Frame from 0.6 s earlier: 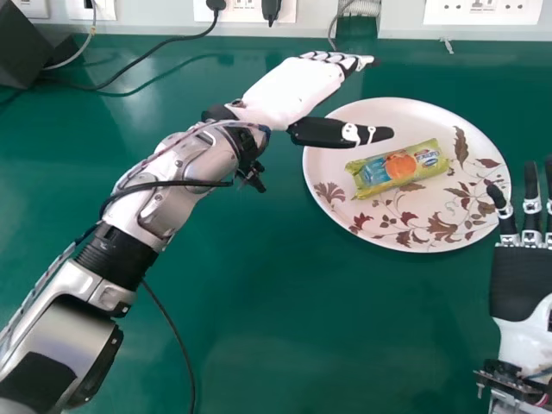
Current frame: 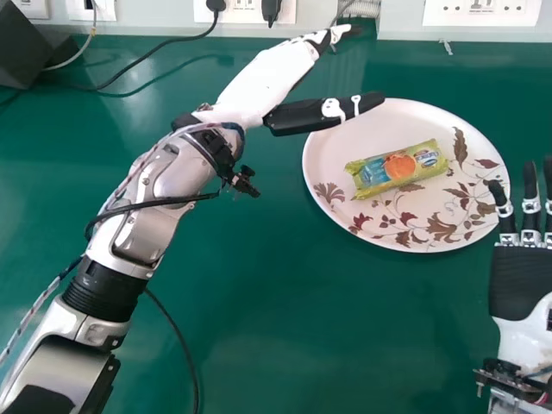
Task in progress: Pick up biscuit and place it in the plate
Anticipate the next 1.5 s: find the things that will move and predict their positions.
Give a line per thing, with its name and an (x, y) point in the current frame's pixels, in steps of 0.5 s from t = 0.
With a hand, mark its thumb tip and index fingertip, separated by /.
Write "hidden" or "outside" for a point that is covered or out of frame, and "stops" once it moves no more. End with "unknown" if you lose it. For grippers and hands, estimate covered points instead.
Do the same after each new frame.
left robot hand: (383, 97)/(361, 29) (373, 91)/(354, 20) (334, 77)/(328, 17) (289, 64)/(301, 25)

